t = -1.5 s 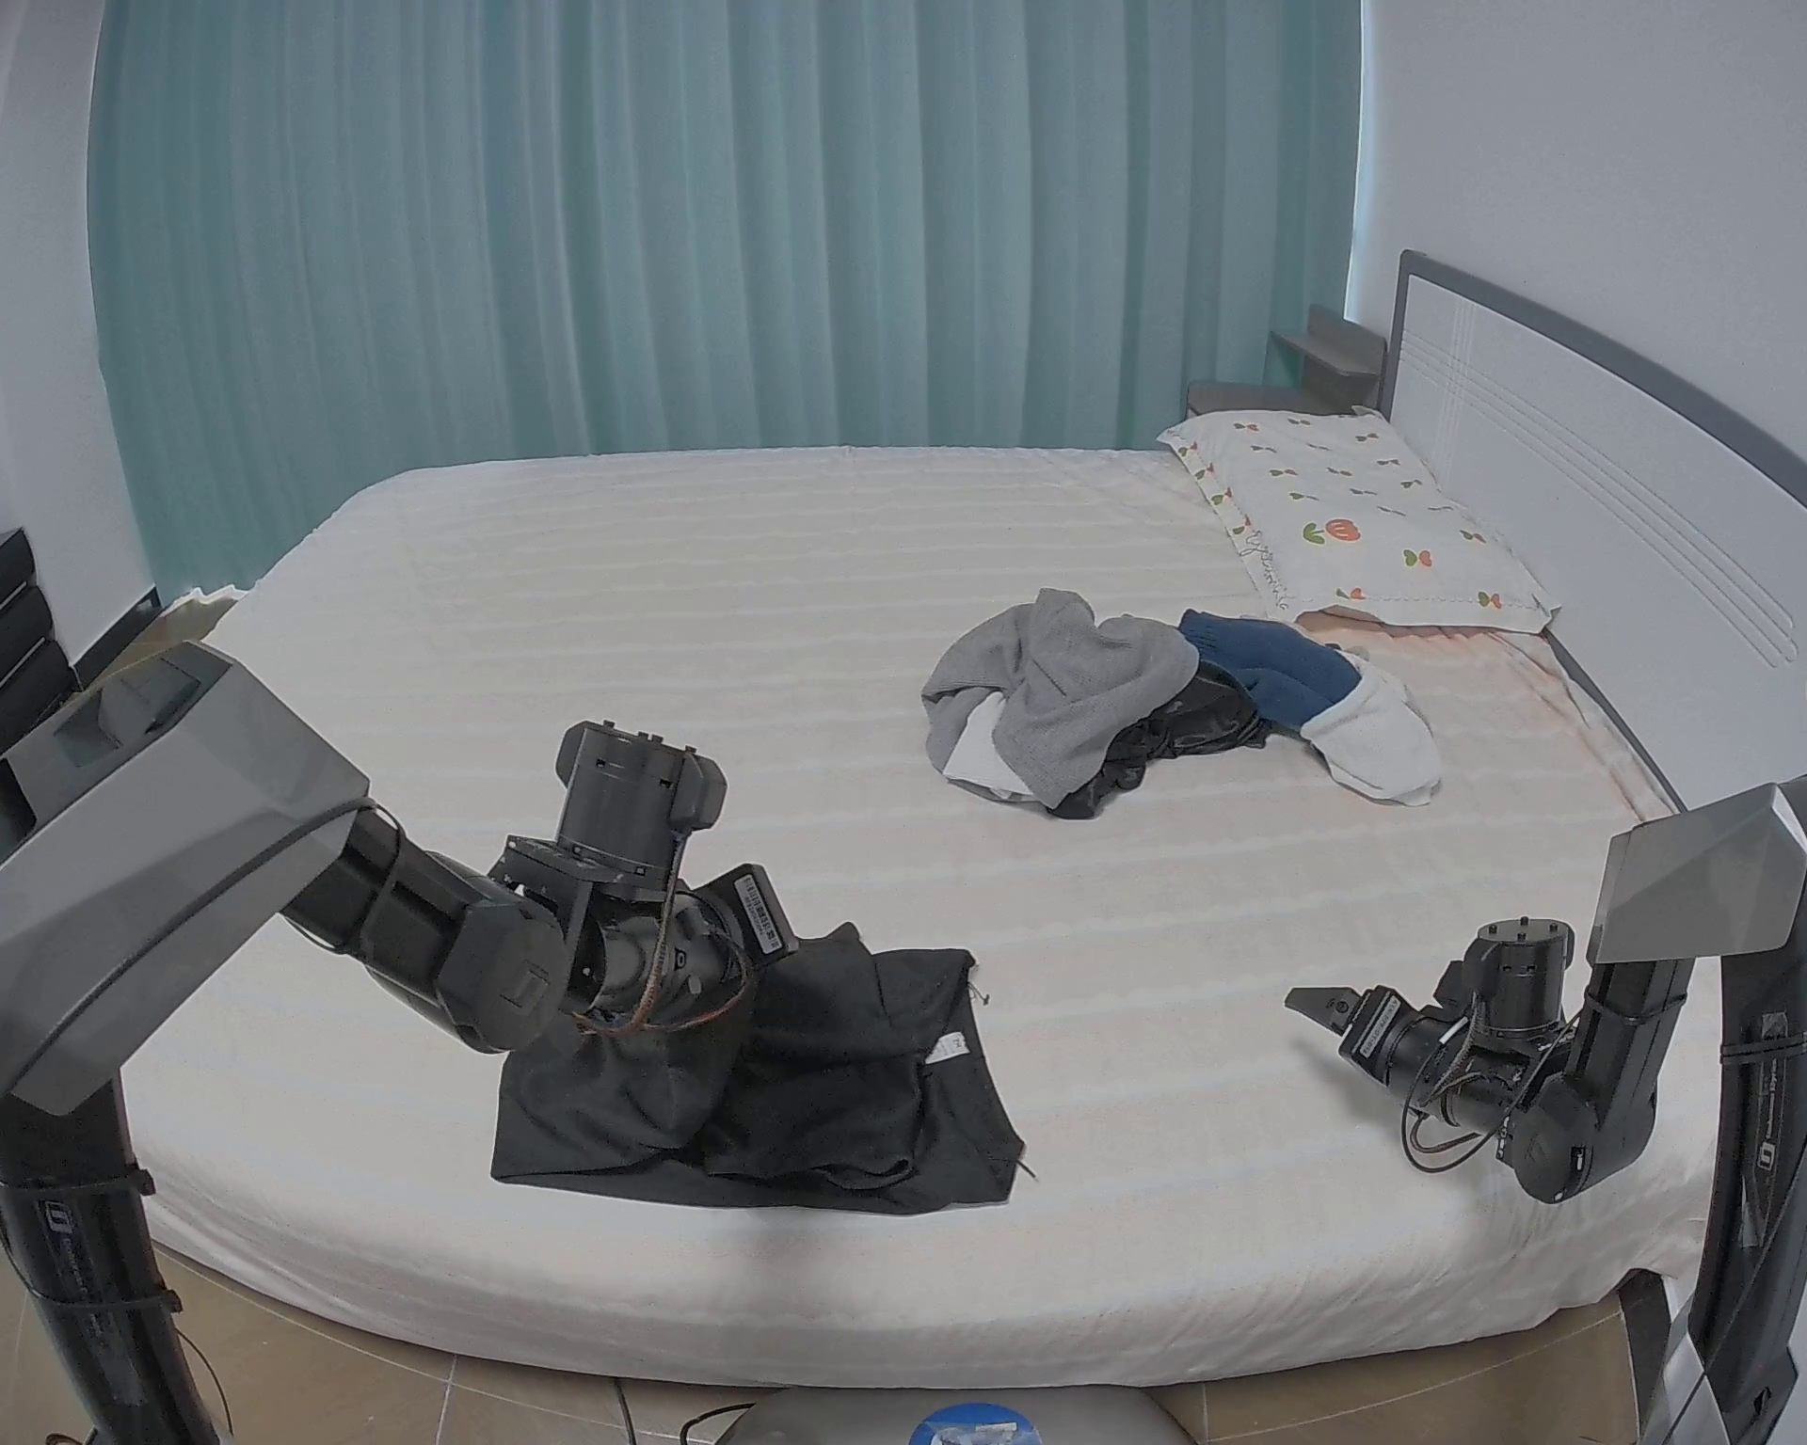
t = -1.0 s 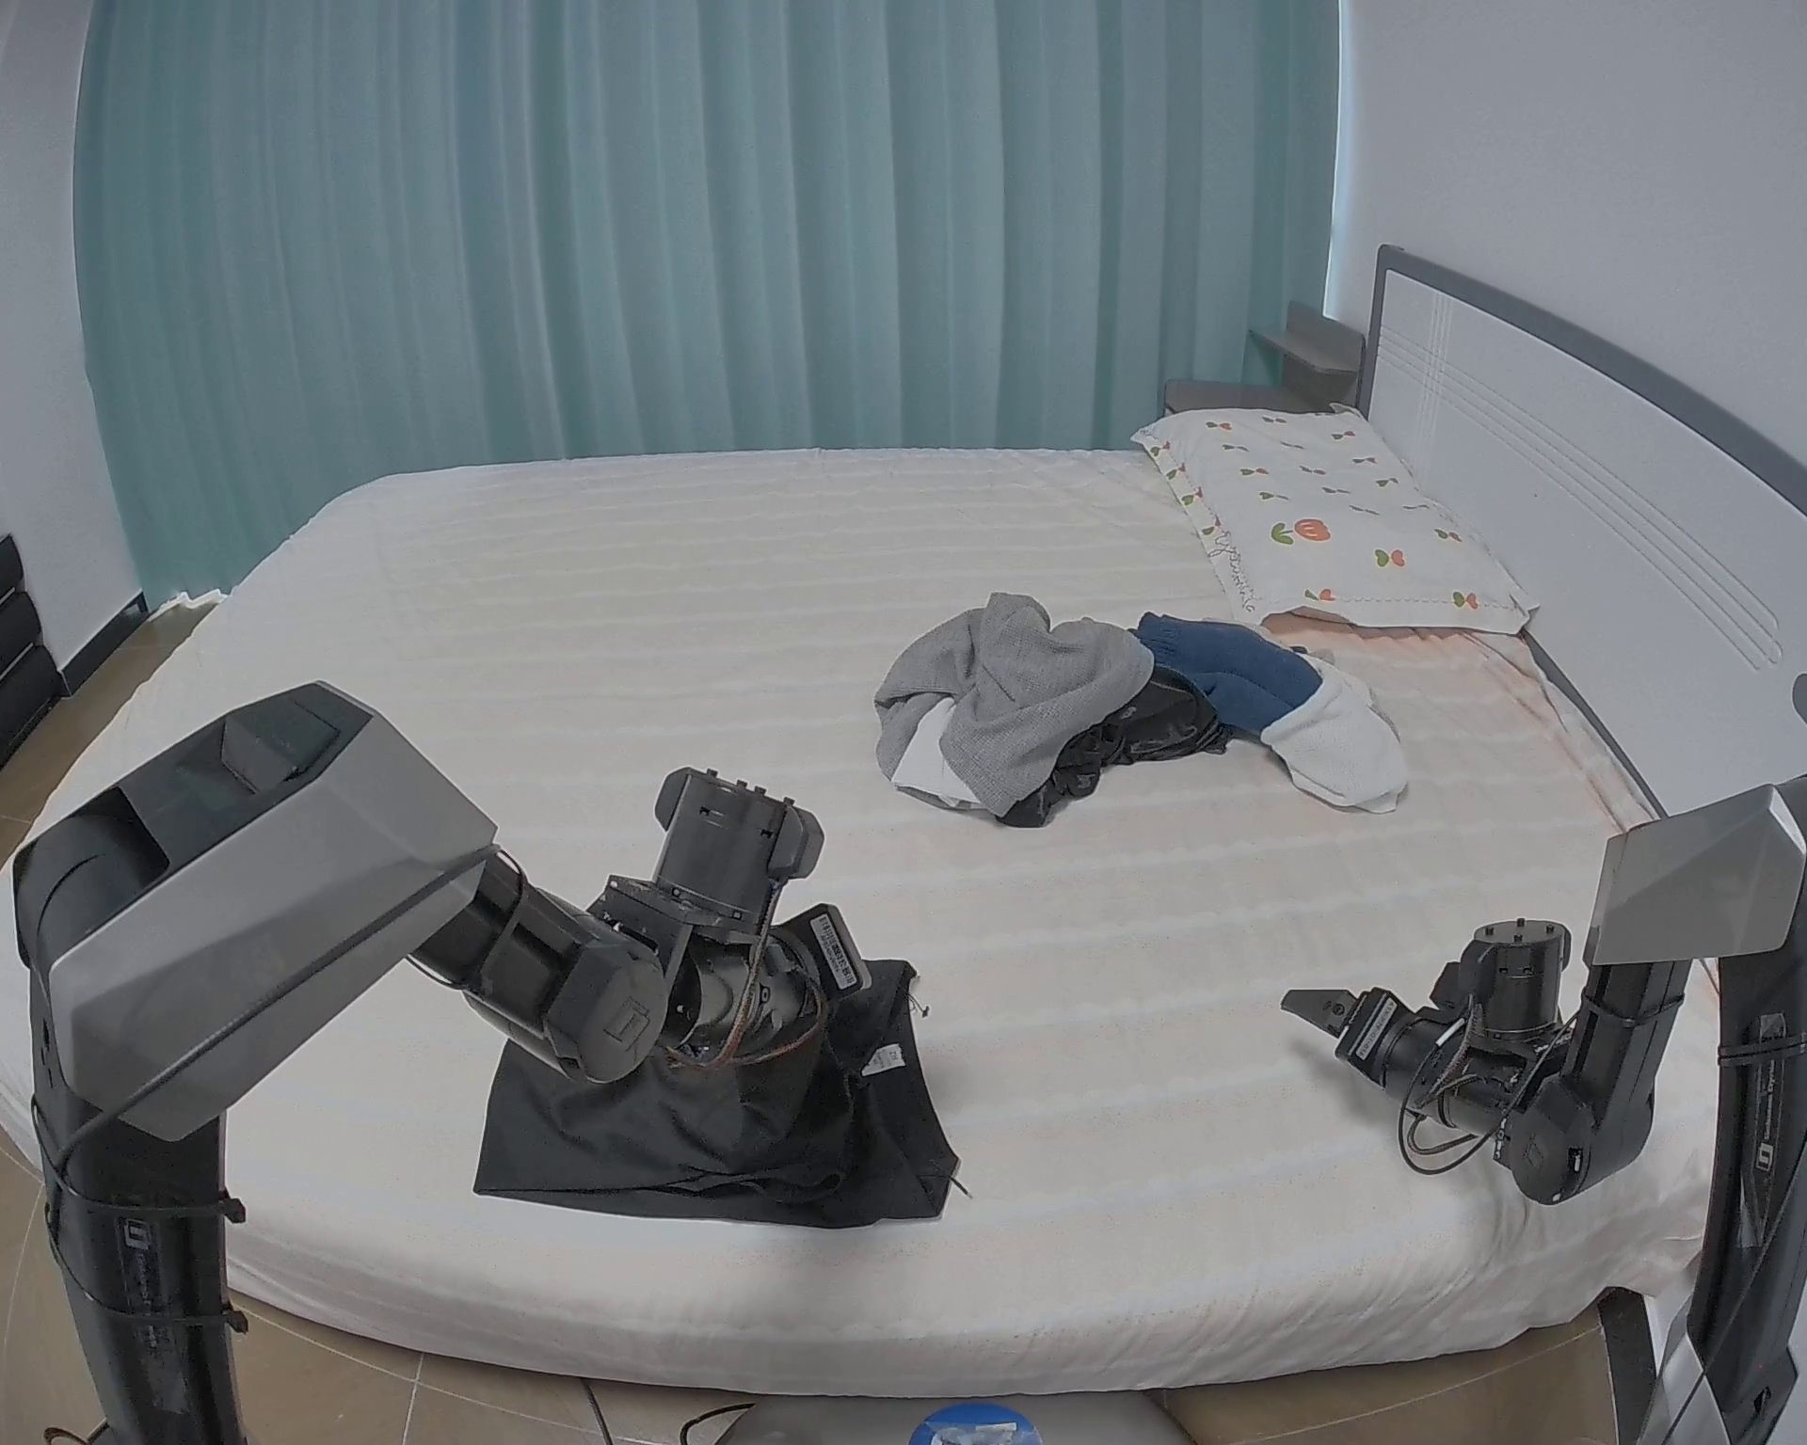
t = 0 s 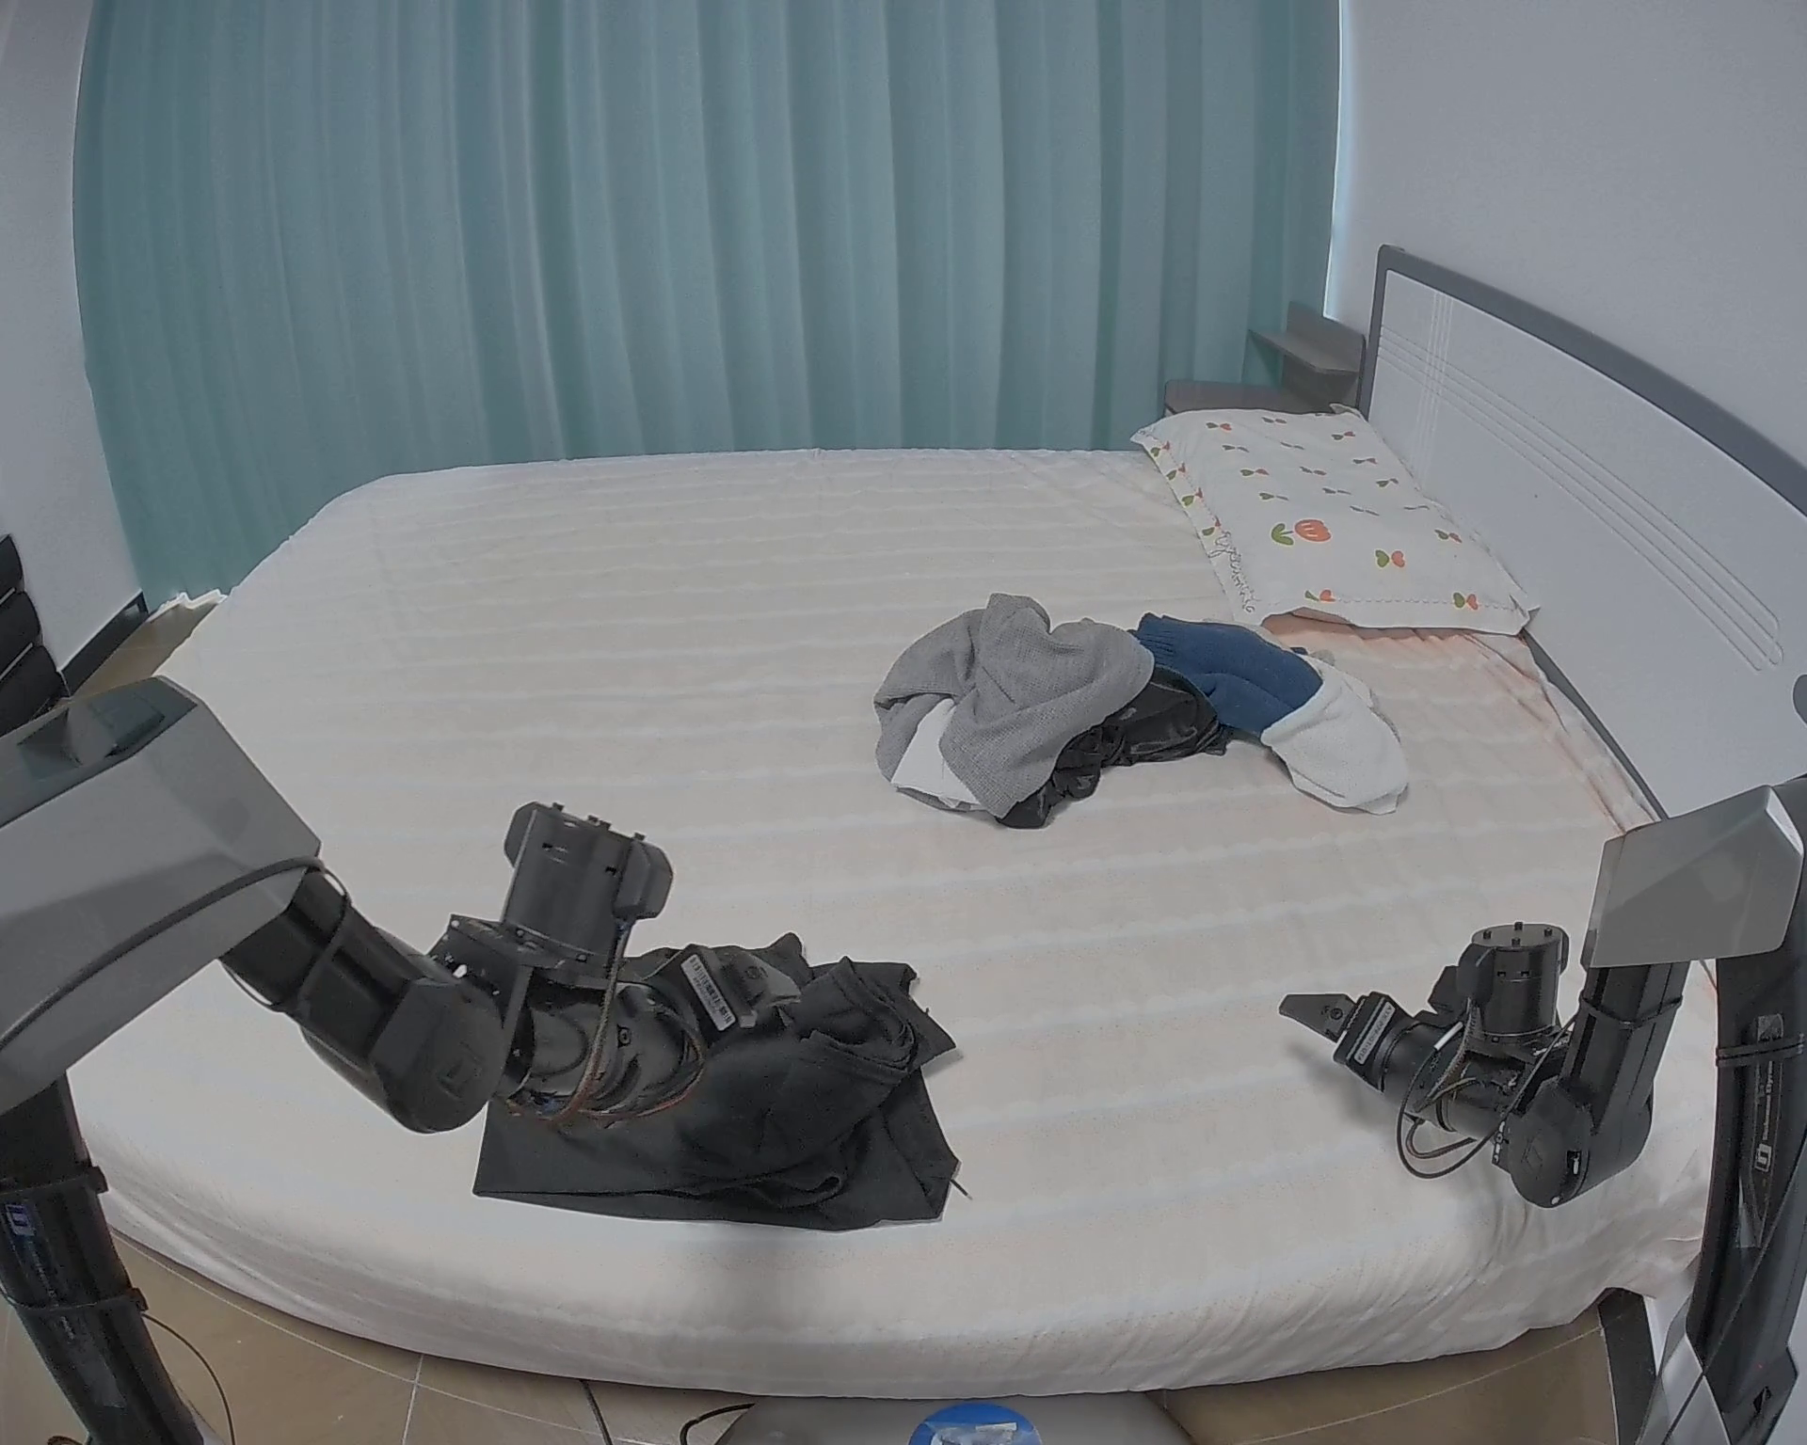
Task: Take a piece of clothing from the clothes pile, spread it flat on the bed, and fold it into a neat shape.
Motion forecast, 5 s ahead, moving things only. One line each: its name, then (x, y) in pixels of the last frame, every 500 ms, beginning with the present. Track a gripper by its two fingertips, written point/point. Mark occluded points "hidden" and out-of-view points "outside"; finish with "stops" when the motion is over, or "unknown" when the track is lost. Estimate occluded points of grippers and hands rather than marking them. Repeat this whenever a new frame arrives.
black trousers: (723, 1092) (724, 1070) (725, 1049) (818, 1047) (934, 1049) (1041, 1057) (1079, 1063) stops
robot's left gripper: (666, 1082)/(774, 995) (617, 1090)/(692, 984) (579, 1082)/(643, 972) (575, 1093)/(638, 983) stops
robot's right gripper: (1290, 993)/(1359, 1051) (1284, 996)/(1354, 1053) (1277, 990)/(1347, 1046) (1275, 975)/(1346, 1031) (1253, 966)/(1330, 1019) (1208, 993)/(1307, 1025) (1193, 988)/(1307, 1005) (1175, 1010)/(1291, 1022) (1240, 1069)/(1355, 1077) (1294, 1077)/(1400, 1093) (1254, 1033)/(1341, 1079)

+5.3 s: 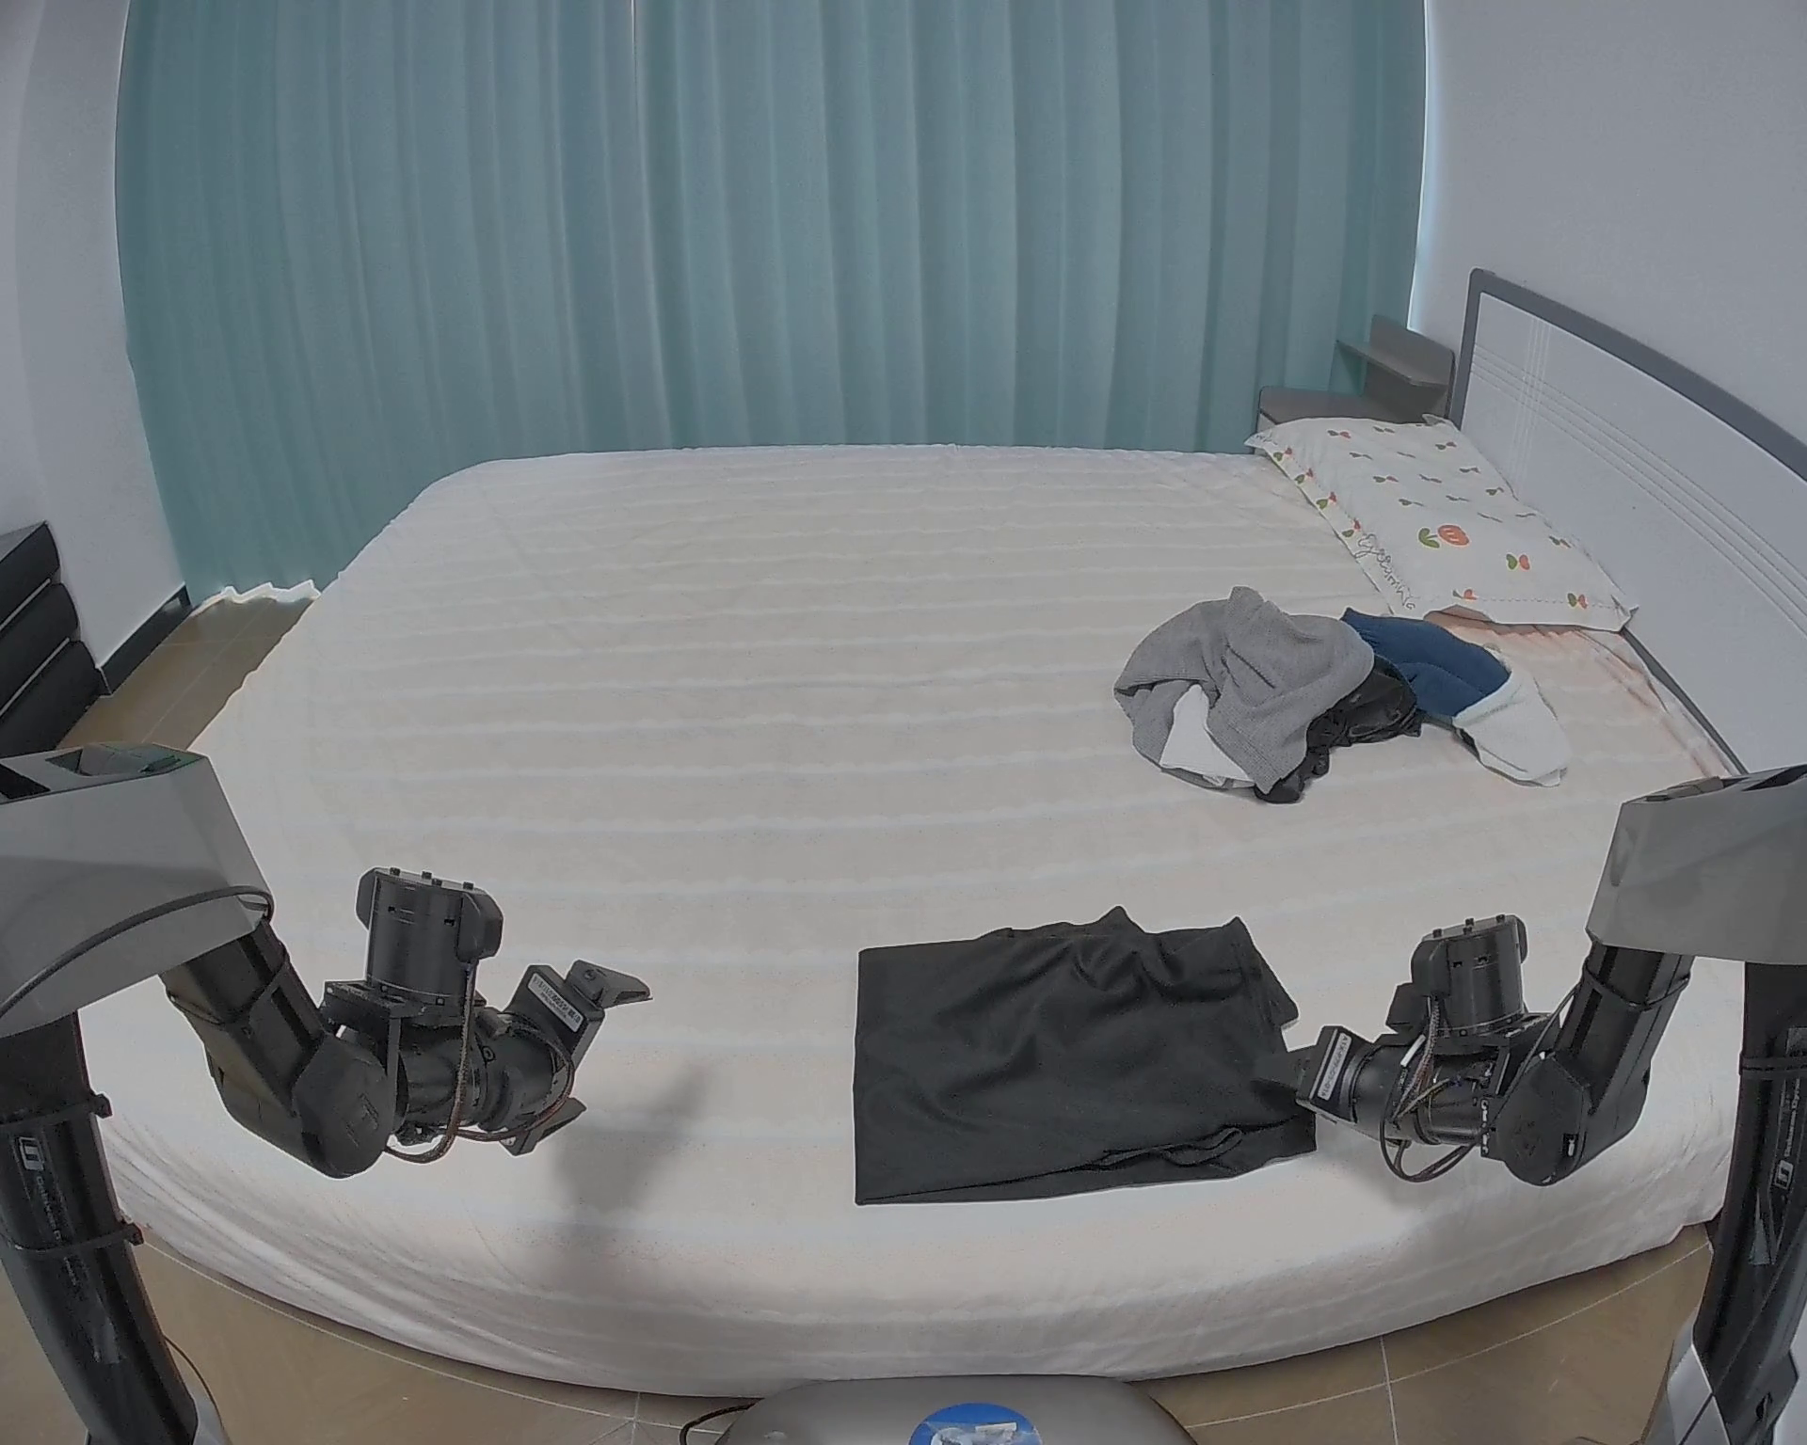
black trousers: (1079, 1064) (1085, 1062) (1089, 1079) (1093, 1104) (1094, 1116) (1095, 1123) (1097, 1123) (1101, 1123) (1104, 1123) (1104, 1120) (1099, 1087)
robot's right gripper: (1270, 1062)/(1309, 1082) (1318, 1087)/(1323, 1089) (1287, 1055)/(1360, 1089) (1262, 946)/(1334, 1005) (1254, 946)/(1308, 1004) (1297, 972)/(1300, 975) (1304, 974)/(1307, 978) (1317, 971)/(1320, 975) (1307, 953)/(1333, 985) (1294, 1023)/(1360, 1073) (1289, 1070)/(1354, 1106)

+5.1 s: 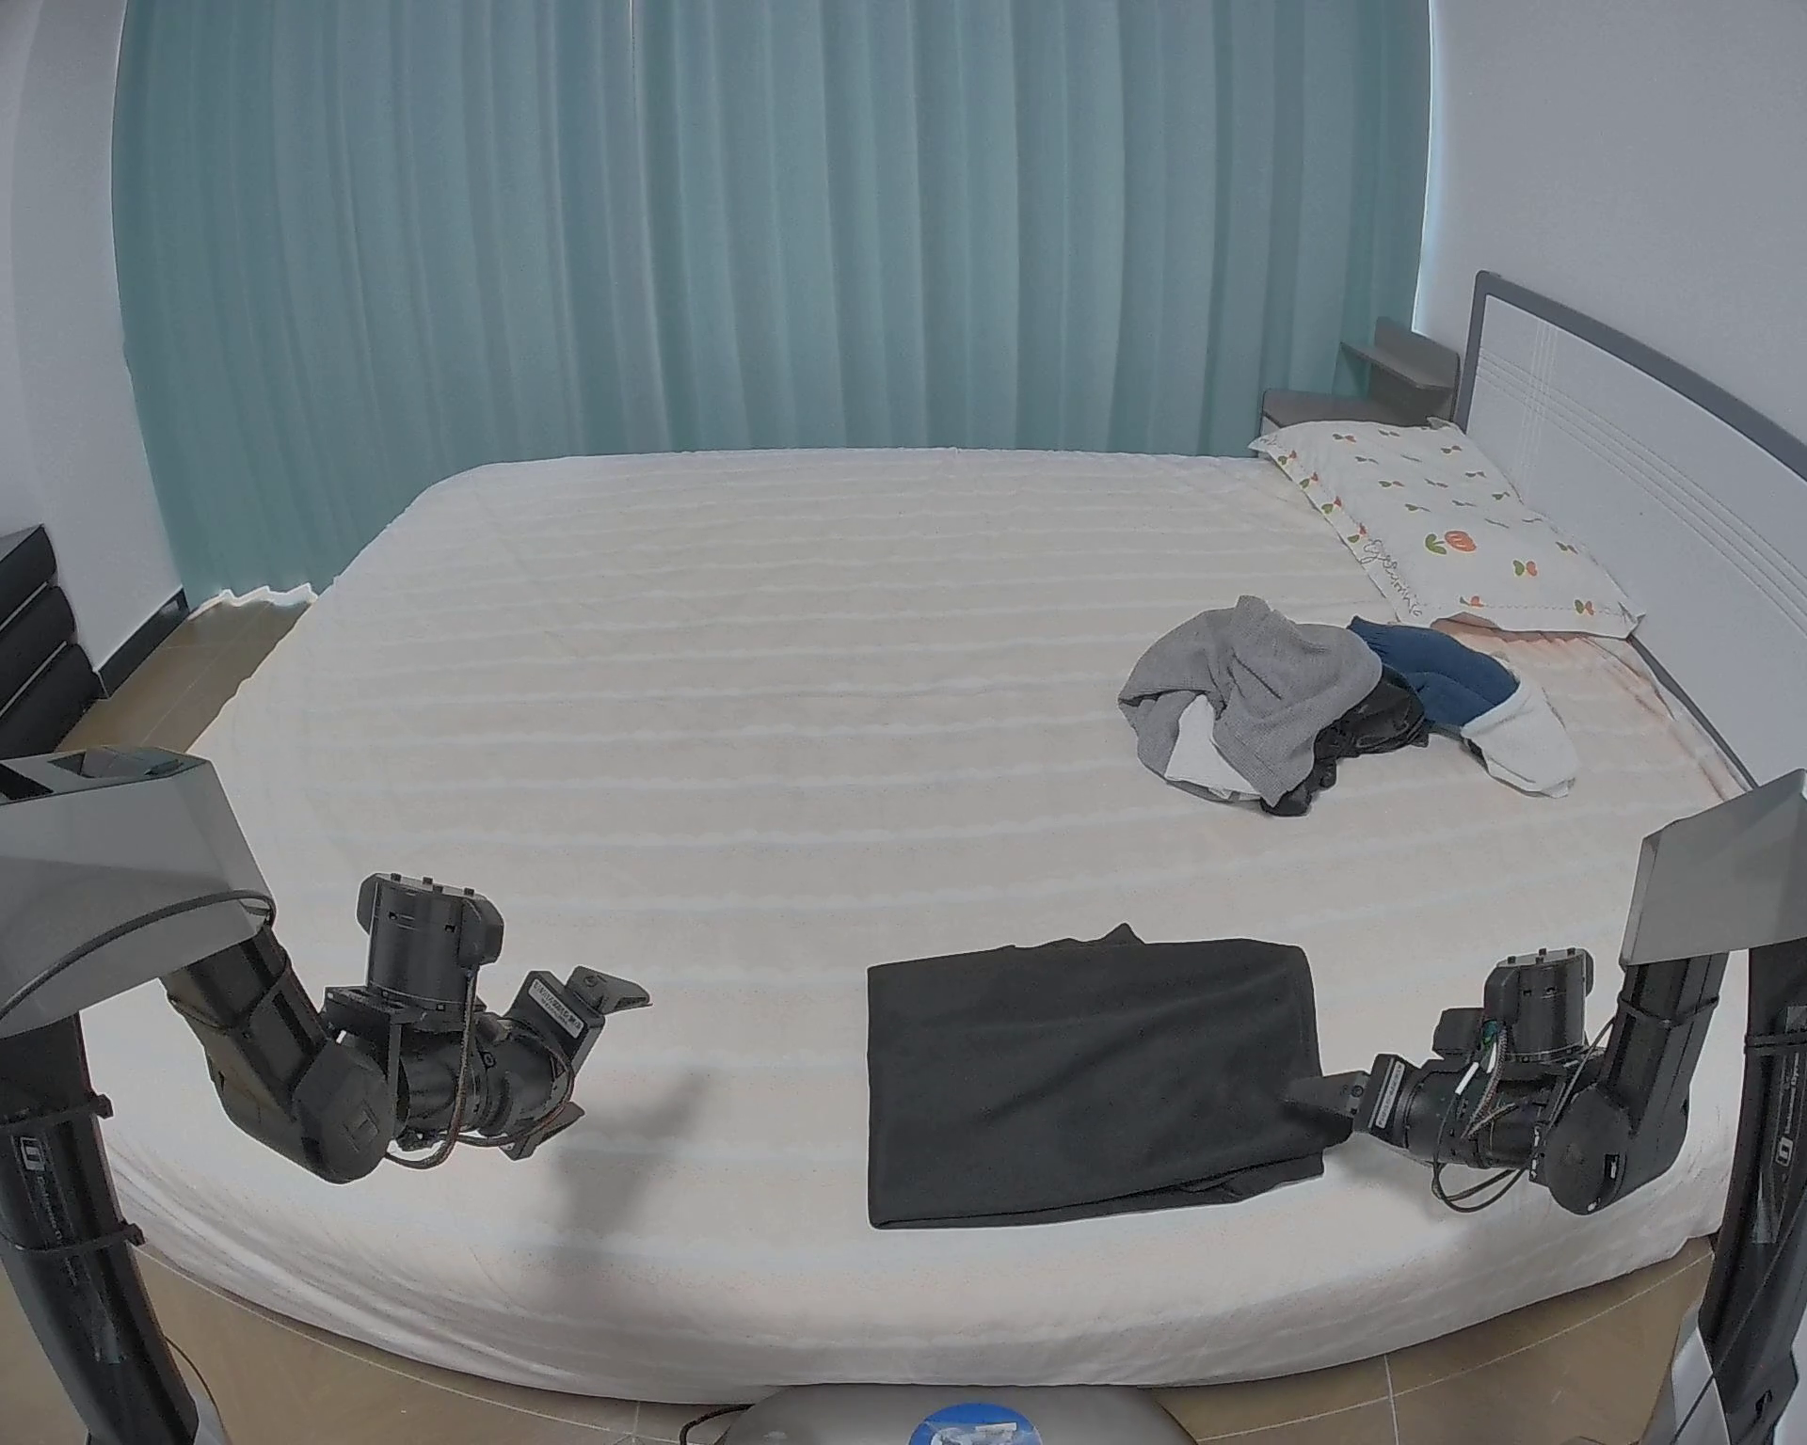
black trousers: (1098, 1081) (1098, 1081) (1104, 1081) (1104, 1081) (1104, 1078) (1098, 1033) (1032, 1034) (916, 1038) (883, 1048) stops
robot's left gripper: (579, 1109)/(643, 1001) (579, 1109)/(643, 1002) (579, 1109)/(643, 1001) (580, 1109)/(644, 1002) (582, 1110)/(646, 1003) (588, 1090)/(651, 982) (595, 1084)/(658, 975) (597, 1076)/(661, 969) (593, 1048)/(682, 974) (622, 1039)/(715, 981) (637, 1051)/(732, 999)
robot's right gripper: (1303, 1086)/(1346, 1107) (1338, 1117)/(1342, 1118) (1331, 1112)/(1367, 1119) (1318, 1005)/(1381, 1064) (1321, 970)/(1376, 1040) (1321, 967)/(1375, 1036) (1324, 953)/(1374, 1028) (1316, 951)/(1363, 1027) stops

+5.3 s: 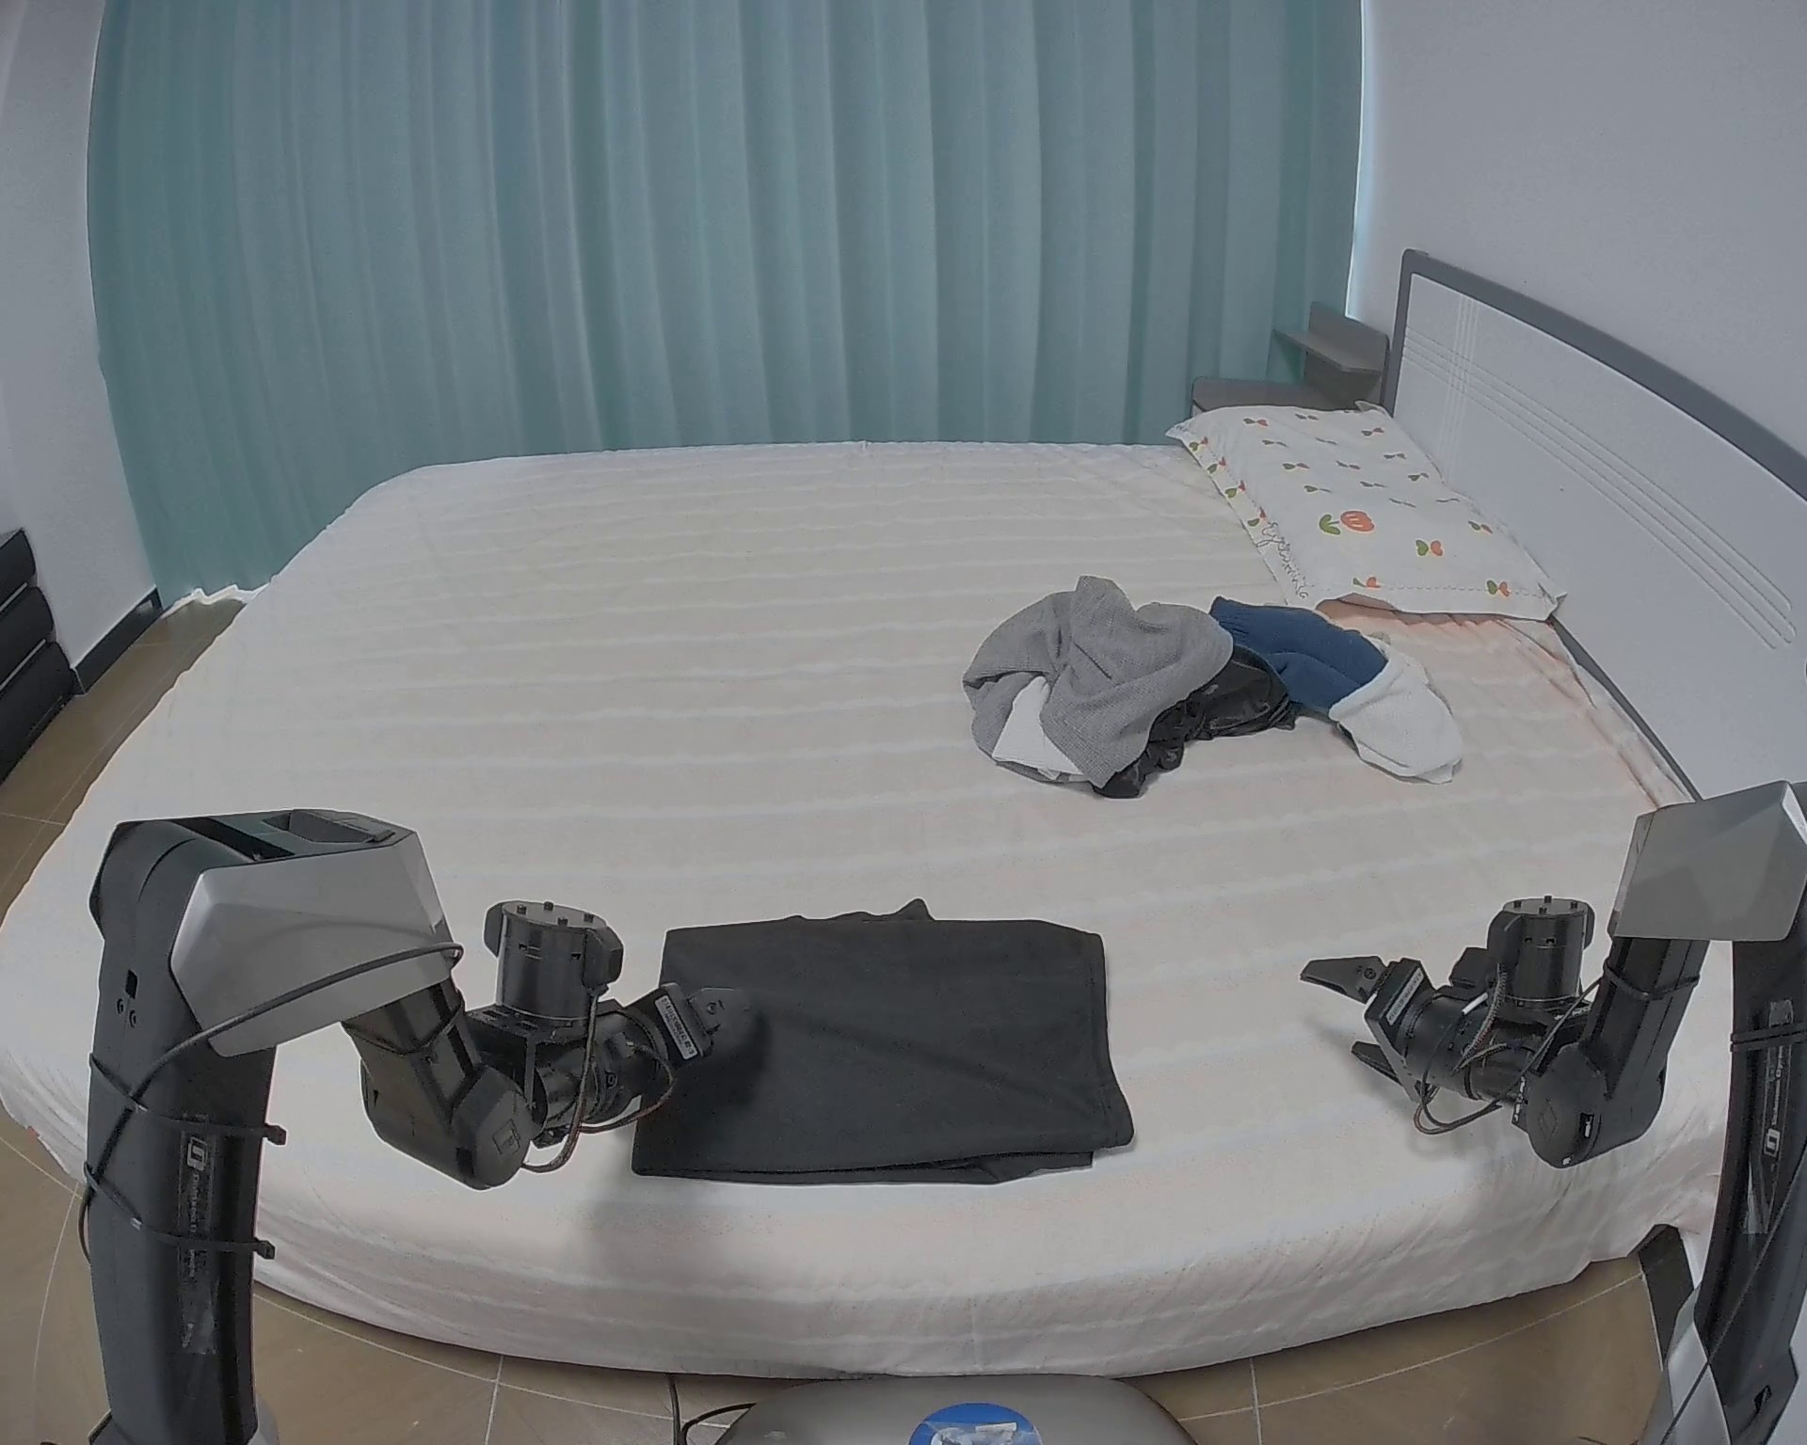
black trousers: (881, 1050) (879, 1050) (877, 1050) (879, 1052) (889, 1056) (897, 1061) (900, 1069) (904, 1076) (904, 1085) stops
robot's left gripper: (643, 1052)/(734, 1003) (684, 1029)/(690, 1025) (669, 1025)/(675, 1021) (666, 1031)/(673, 1027) (665, 1031)/(672, 1027) (663, 1036)/(670, 1031) (659, 1038)/(666, 1033) (664, 1053)/(671, 1049) (672, 1060)/(678, 1055) (634, 1098)/(714, 1049) (591, 1055)/(684, 982)
robot's right gripper: (1311, 960)/(1358, 1035) (1310, 962)/(1358, 1038) (1308, 964)/(1356, 1039) (1300, 963)/(1349, 1038) (1248, 968)/(1303, 1040) (1208, 978)/(1270, 1047) (1191, 983)/(1255, 1050) (1191, 982)/(1255, 1049) (1191, 984)/(1255, 1051) (1194, 984)/(1258, 1051) (1236, 958)/(1296, 1029)

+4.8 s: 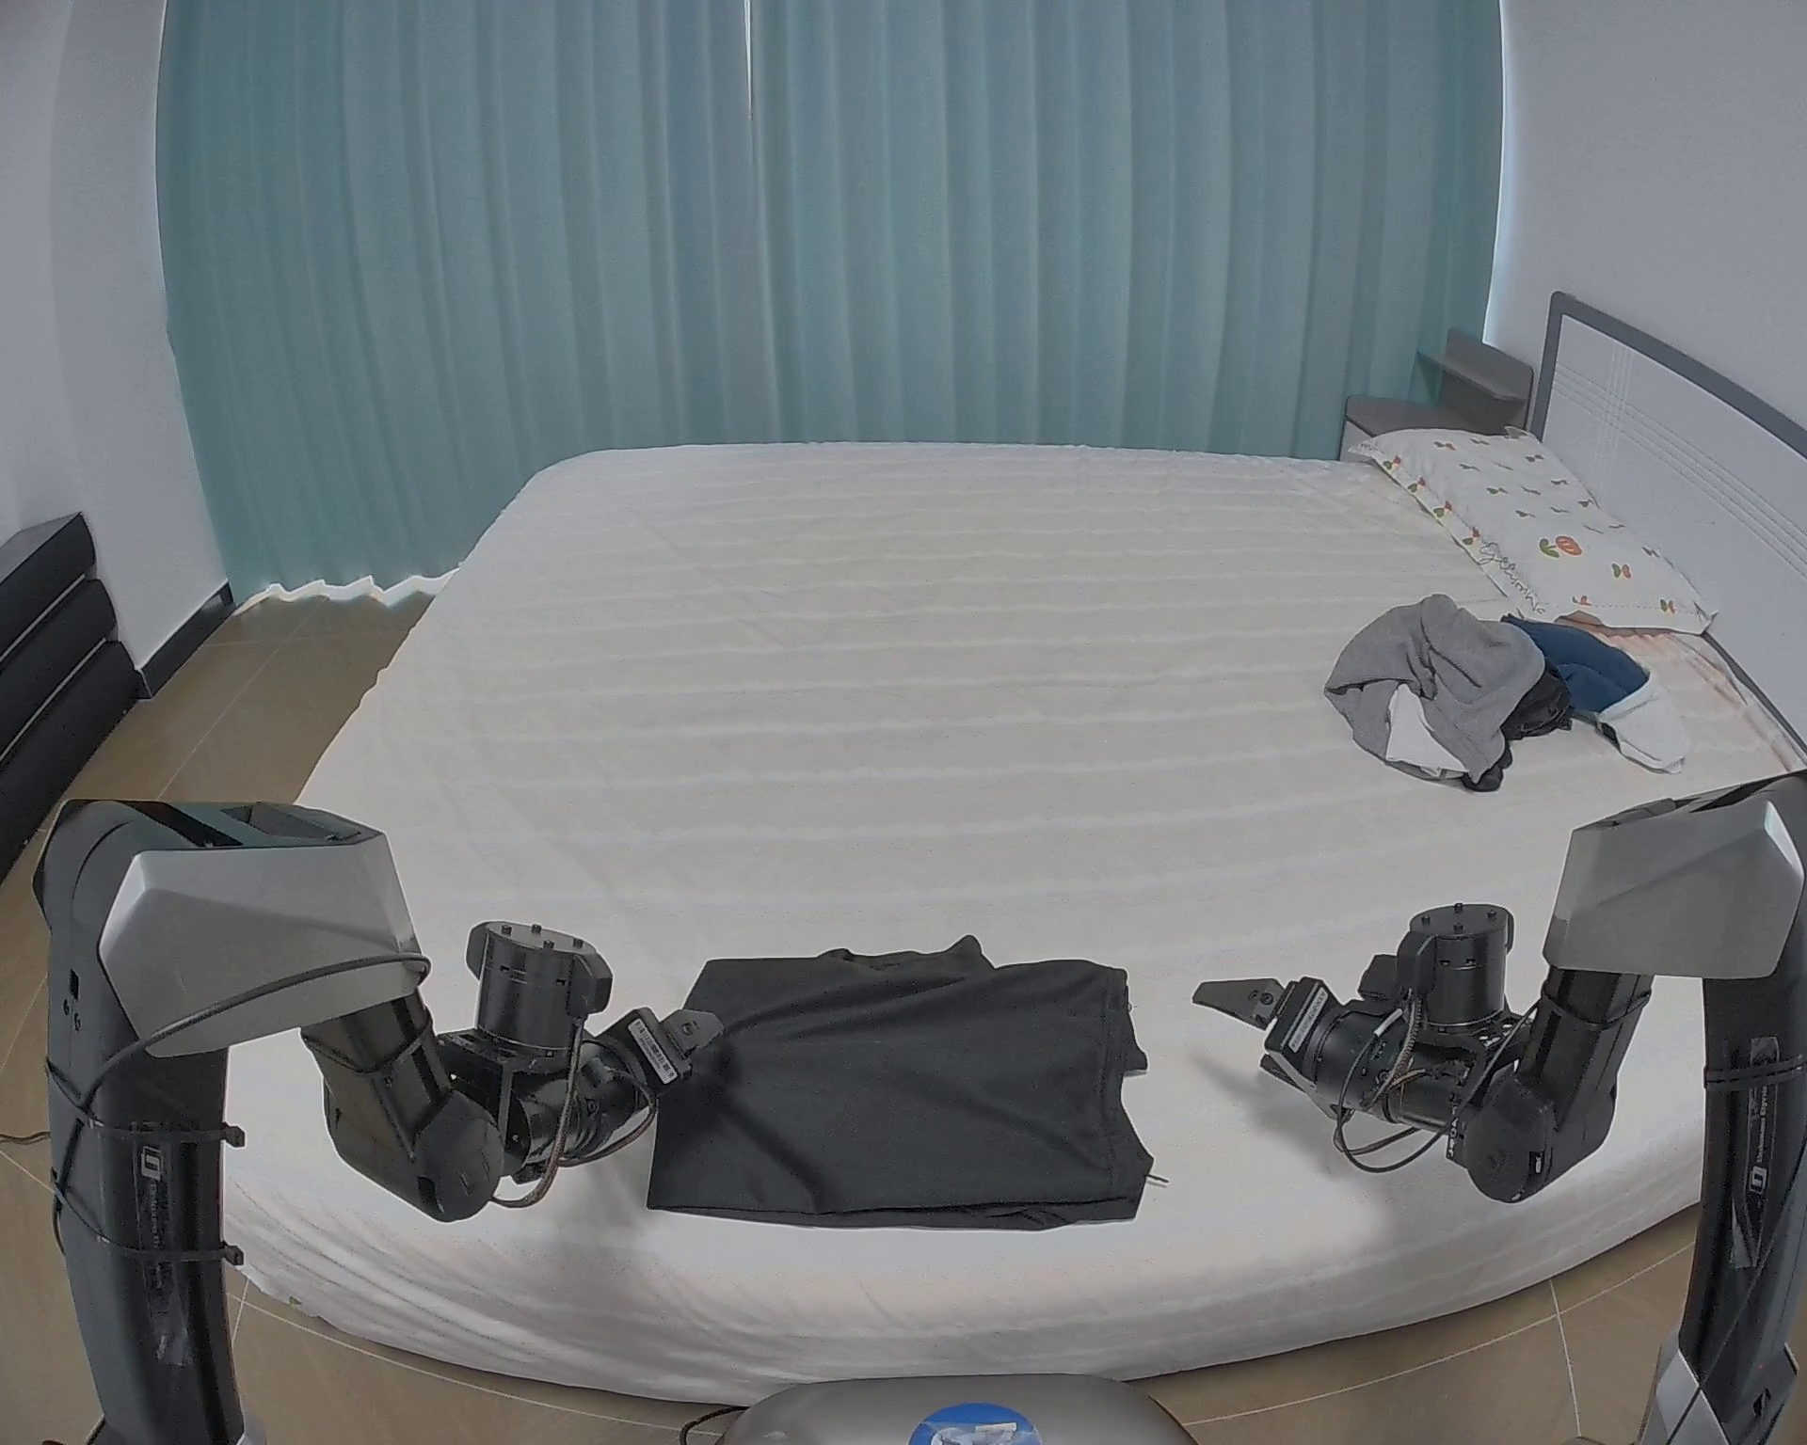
robot's left gripper: (613, 1089)/(707, 1022) (536, 1018)/(631, 939) (390, 887)/(497, 803) (168, 846)/(279, 768) (35, 967)/(132, 922) outside/(38, 1056) outside/(9, 1137) outside/(36, 1165) outside/(37, 1167) outside/(101, 1201) (48, 1175)/(175, 1238)
robot's right gripper: (1211, 976)/(1273, 1045) (1261, 929)/(1334, 990) (1367, 853)/(1451, 899) (1511, 888)/(1597, 893) (1584, 1076)/(1674, 1042) (1667, 1188)/(1752, 1121) (1685, 1246)/(1782, 1170) (1699, 1240)/(1800, 1168) (1705, 1227)/outside (1707, 1213)/outside (1689, 1226)/(1795, 1132)

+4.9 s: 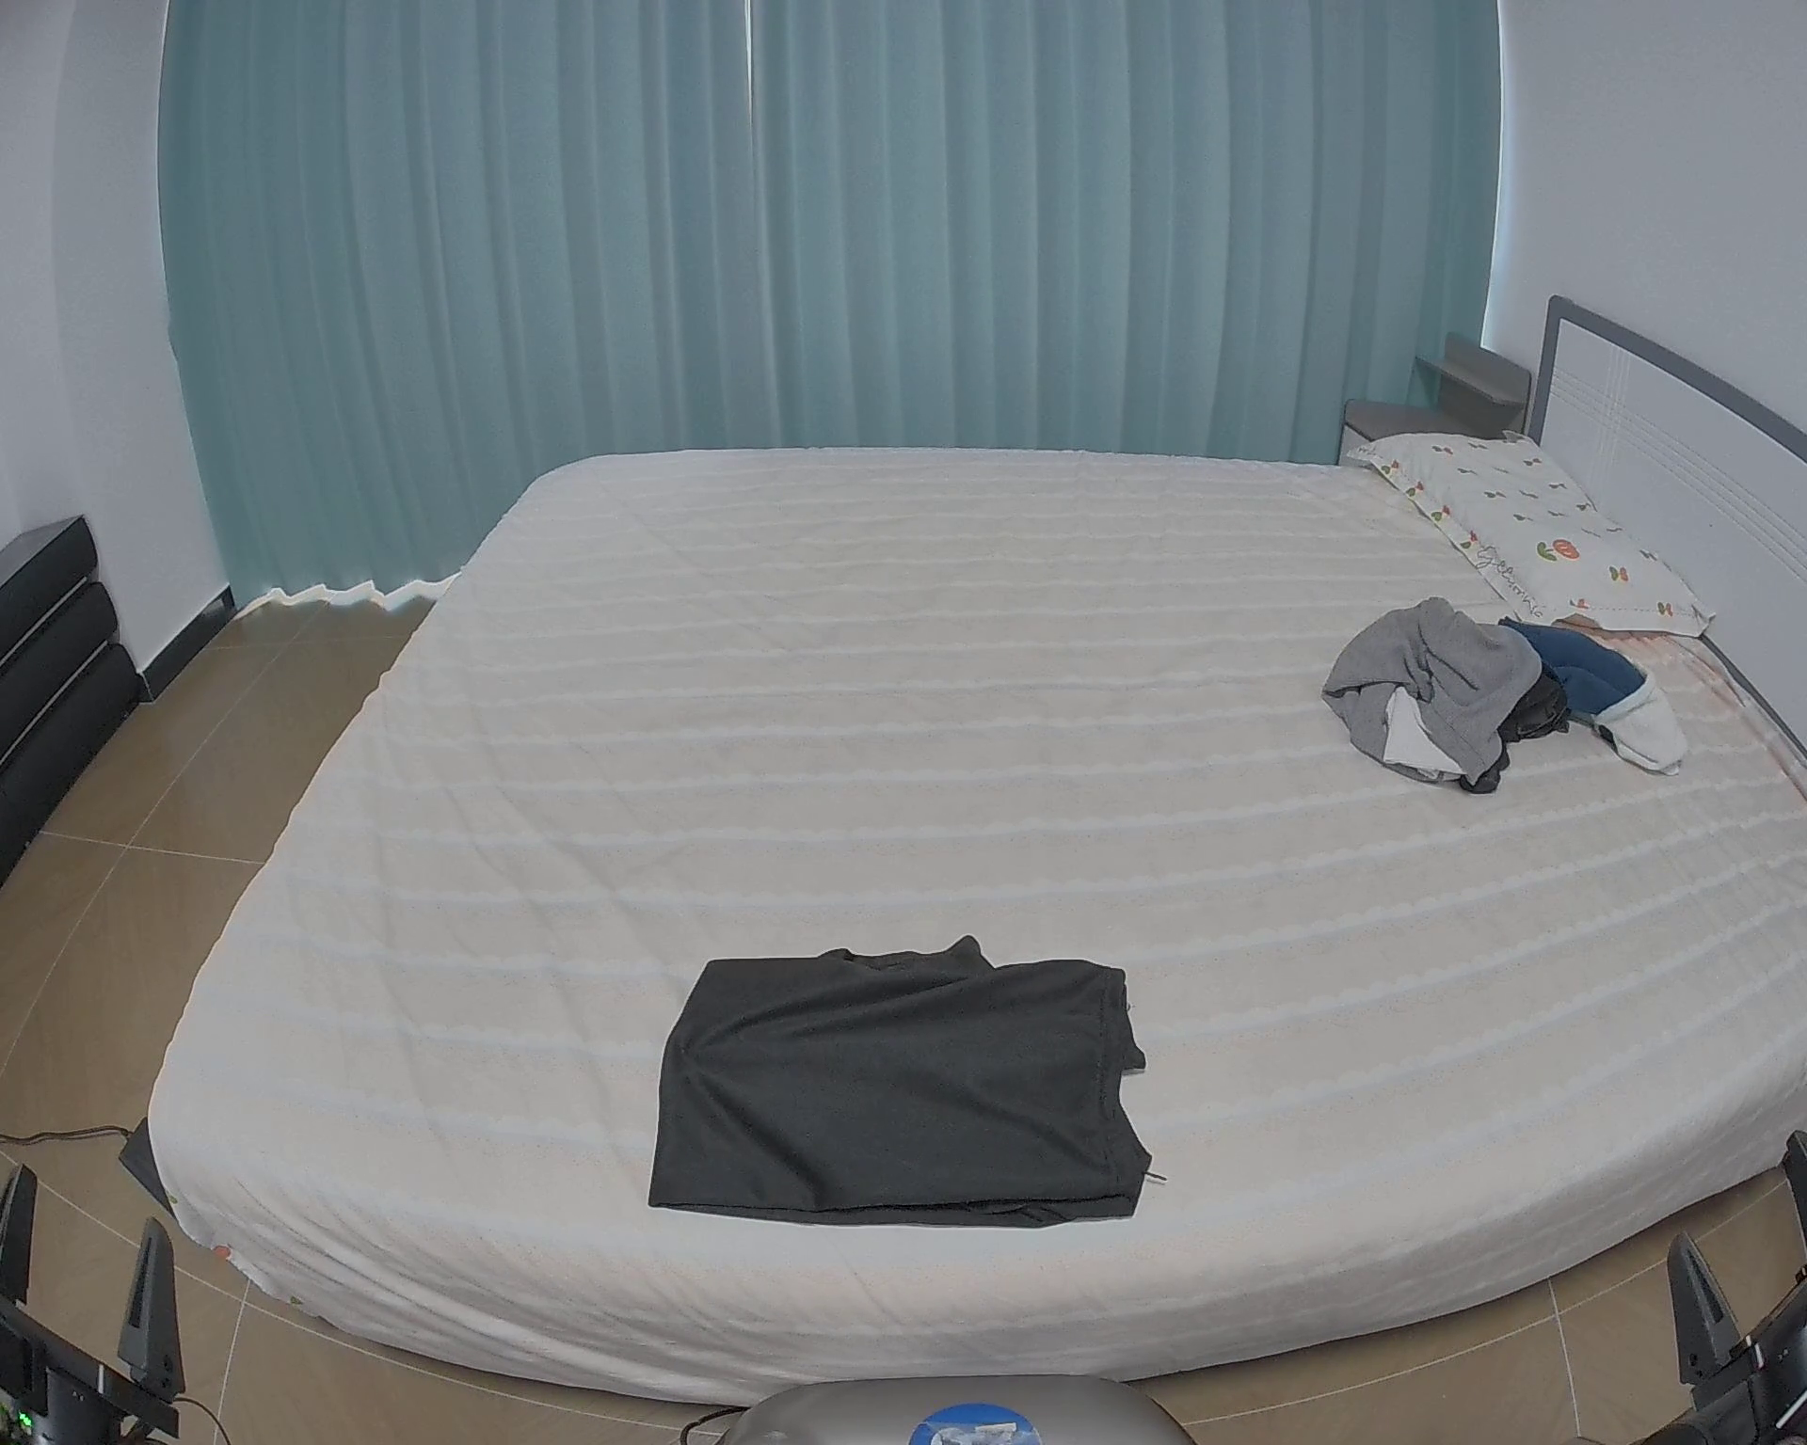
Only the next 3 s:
robot's left gripper: (39, 1173)/(164, 1230) (87, 1189)/(219, 1278) (54, 1182)/(173, 1236) (77, 1185)/(207, 1265) (76, 1198)/(199, 1259) stops
robot's right gripper: (1691, 1224)/(1797, 1130) (1708, 1207)/outside (1703, 1209)/outside (1690, 1223)/(1780, 1153) stops

